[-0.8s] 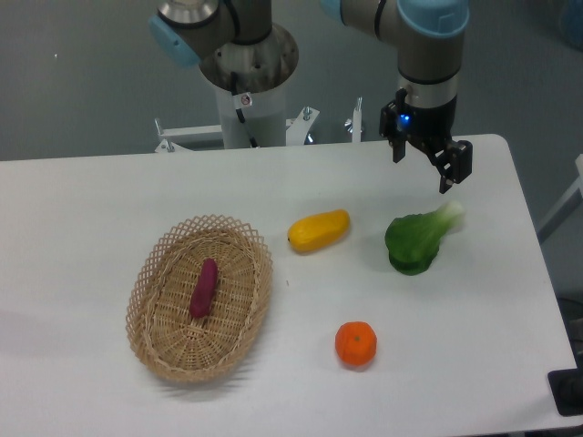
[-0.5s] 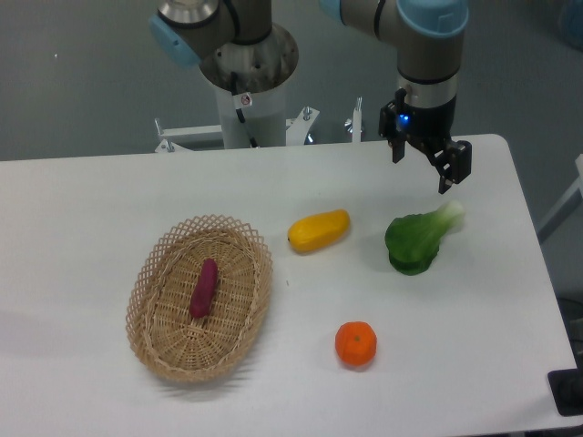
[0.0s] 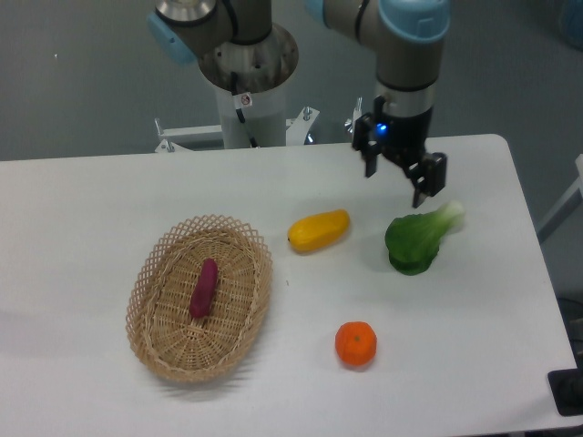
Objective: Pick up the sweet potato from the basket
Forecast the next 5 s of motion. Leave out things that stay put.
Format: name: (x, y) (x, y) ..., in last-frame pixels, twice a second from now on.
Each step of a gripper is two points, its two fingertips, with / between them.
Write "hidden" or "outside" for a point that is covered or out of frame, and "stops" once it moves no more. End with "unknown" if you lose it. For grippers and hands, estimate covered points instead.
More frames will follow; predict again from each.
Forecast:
purple sweet potato: (203, 288) (203, 288) (203, 288) (203, 288) (203, 288) (204, 288) (208, 290) (219, 298) (294, 282) (376, 253) (415, 225)
gripper: (418, 203)/(374, 174) (337, 254)/(287, 233) (264, 284)/(213, 269) (226, 294)/(182, 276) (225, 296)/(183, 278) (226, 298)/(194, 284) (218, 296)/(204, 290) (219, 301)/(208, 295) (293, 306)/(279, 301) (394, 256)/(379, 250) (432, 226)/(418, 219)

